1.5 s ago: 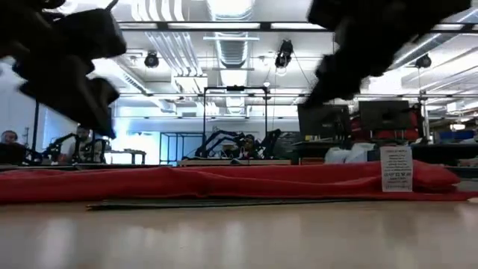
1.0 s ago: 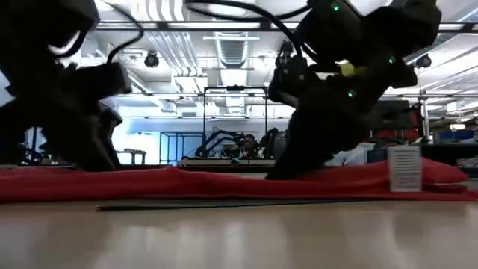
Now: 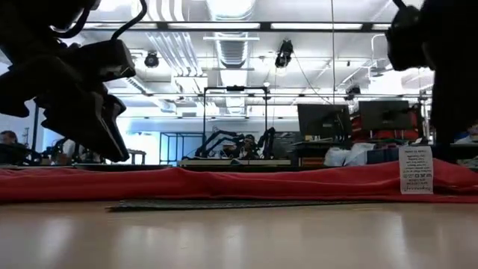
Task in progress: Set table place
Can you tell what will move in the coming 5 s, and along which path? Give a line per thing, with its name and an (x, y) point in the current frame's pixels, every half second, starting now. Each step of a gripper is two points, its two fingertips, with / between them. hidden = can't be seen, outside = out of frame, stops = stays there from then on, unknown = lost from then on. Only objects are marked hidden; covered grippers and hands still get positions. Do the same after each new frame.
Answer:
red cloth napkin: (240, 184) (248, 183) (255, 182) (276, 171) (252, 160) (207, 158) (163, 155) (139, 155) (130, 160) (121, 165) (119, 166)
gray woven placemat: (297, 191) (304, 191) (311, 191) (315, 191) stops
left gripper: (122, 161)/(129, 158) (130, 151)/(136, 147) (138, 141)/(144, 137) (137, 148)/(142, 145) (127, 171)/(135, 168) (121, 179)/(130, 176) (105, 164)/(112, 161) (84, 122)/(90, 118) (99, 103)/(105, 99) (115, 85)/(120, 81) (153, 110)/(160, 106)
right gripper: (445, 164)/(439, 161) (447, 160)/(440, 156) (449, 156)/(442, 152) (392, 107)/(385, 103) (295, 68)/(289, 65) (219, 73)/(213, 69) (144, 80)/(139, 76) (111, 78)/(106, 74) (159, 77)/(154, 73) (206, 75)/(202, 71) (288, 117)/(284, 113)

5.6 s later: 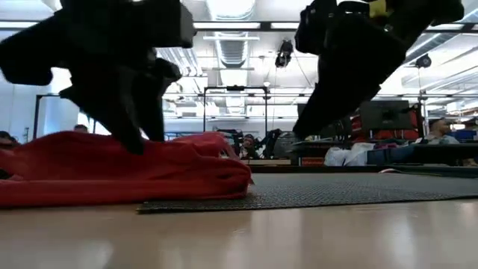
red cloth napkin: (121, 170) (125, 165) (112, 154) (93, 166) (89, 173) (89, 178) (88, 183) (87, 184) (86, 185) (83, 186) (82, 186)
gray woven placemat: (315, 191) (315, 191) (315, 191) (315, 191) (315, 191) (314, 191) (313, 191) (310, 191) (307, 191) stops
left gripper: (140, 155)/(160, 146) (140, 136)/(149, 131) (80, 101)/(86, 98) (18, 135)/(26, 132) (4, 150)/(12, 147) (2, 160)/(9, 158) (0, 168)/(6, 166) (0, 168)/(3, 166) (0, 168)/(1, 166) (8, 139)/(12, 135) (12, 133)/(18, 129)
right gripper: (299, 139)/(293, 132) (293, 135)/(288, 127) (292, 134)/(287, 126) (290, 131)/(285, 123) (253, 142)/(247, 135) (206, 157)/(201, 152) (170, 169)/(164, 164) (174, 168)/(169, 164) (179, 168)/(174, 163) (155, 158)/(150, 153) (139, 148)/(134, 141)

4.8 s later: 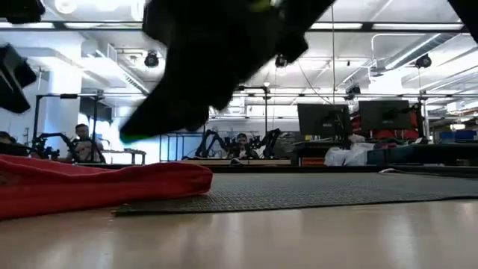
red cloth napkin: (82, 187) (81, 185) (78, 188) (73, 188) (56, 185) (54, 184) (52, 184) (52, 184) (56, 184) (63, 172) (79, 154)
gray woven placemat: (304, 191) (304, 191) (304, 191) (290, 190) (265, 192) (262, 193) stops
left gripper: (20, 113)/(30, 107) (0, 164)/(0, 162) (0, 142)/(0, 138) (0, 134)/(6, 125) (0, 134)/(6, 125) (0, 147)/(3, 139) (0, 160)/(0, 154) (0, 173)/(0, 167) (4, 182)/(10, 175) (28, 163)/(39, 157) (86, 124)/(93, 120)
right gripper: (125, 143)/(119, 136) (160, 155)/(155, 149) (316, 164)/(308, 162) (338, 188)/(327, 185) (312, 191)/(306, 187) (311, 179)/(303, 175) (312, 174)/(302, 168) (319, 191)/(308, 181) (320, 197)/(308, 185) stops

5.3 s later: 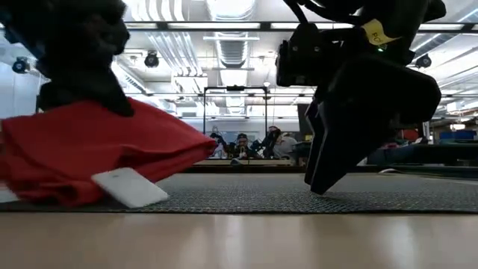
red cloth napkin: (97, 152) (117, 162) (132, 172) (130, 176) stops
left gripper: (128, 117)/(134, 113) (142, 136)/(148, 133) (143, 155)/(150, 151) (95, 166)/(104, 162) (53, 175)/(63, 170) (52, 175)/(62, 170) (81, 151)/(89, 146) (116, 117)/(122, 113) (127, 120)/(132, 115) (132, 104)/(138, 102) (132, 111)/(138, 111)
right gripper: (318, 195)/(307, 184) (316, 194)/(305, 183) (314, 193)/(304, 182) (314, 193)/(302, 181) (314, 193)/(300, 180) (314, 193)/(300, 180) (304, 167)/(293, 158) (304, 129)/(297, 125) (339, 140)/(331, 136) (320, 140)/(308, 136) (298, 142)/(285, 137)

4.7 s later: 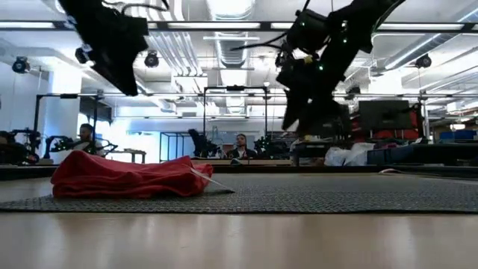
red cloth napkin: (131, 177) (131, 177) (131, 177) (131, 177) (131, 177) (131, 177) (131, 177) (123, 178) (117, 178) stops
gray woven placemat: (260, 194) (260, 194) (260, 194) (260, 194) (260, 194) (260, 194) (260, 194) (254, 195) (250, 197) stops
purple metallic utensil: hidden hidden hidden hidden hidden (151, 126) (148, 121) (126, 137) (121, 147) hidden hidden
left gripper: (131, 96)/(137, 95) (132, 122)/(139, 121) (134, 148)/(142, 148) (136, 169)/(144, 169) (143, 157)/(147, 157) (160, 127)/(164, 126) (163, 125)/(169, 123) (145, 140)/(151, 140) (140, 150)/(146, 150) (139, 154)/(145, 153) (136, 151)/(141, 150)
right gripper: (299, 134)/(284, 129) (298, 146)/(286, 142) (297, 158)/(289, 155) (300, 170)/(295, 168) (309, 179)/(305, 176) (309, 179)/(304, 176) (308, 179)/(304, 176) (308, 179)/(303, 176) (307, 179)/(302, 176) (309, 171)/(304, 168) (312, 156)/(308, 153)

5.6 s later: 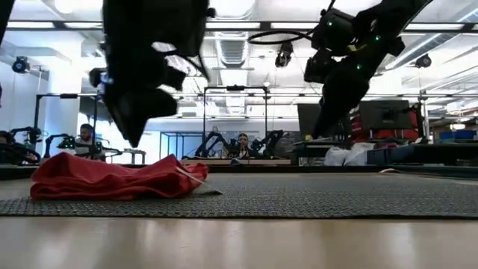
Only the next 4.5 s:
left gripper: (133, 147)/(137, 146) (117, 141)/(121, 140) (112, 138)/(116, 137) (128, 147)/(132, 145) (134, 150)/(137, 149) (128, 162)/(131, 161) (122, 170)/(126, 168) (121, 166)/(125, 164) (110, 181)/(115, 179) (117, 182)/(123, 179)
right gripper: (315, 139)/(311, 136) (287, 148)/(282, 139) (264, 150)/(256, 136) (258, 138)/(249, 124) (264, 144)/(258, 134) (264, 140)/(260, 135) (270, 164)/(267, 160) (270, 164)/(266, 160) (269, 164)/(265, 159) (267, 163)/(263, 158)

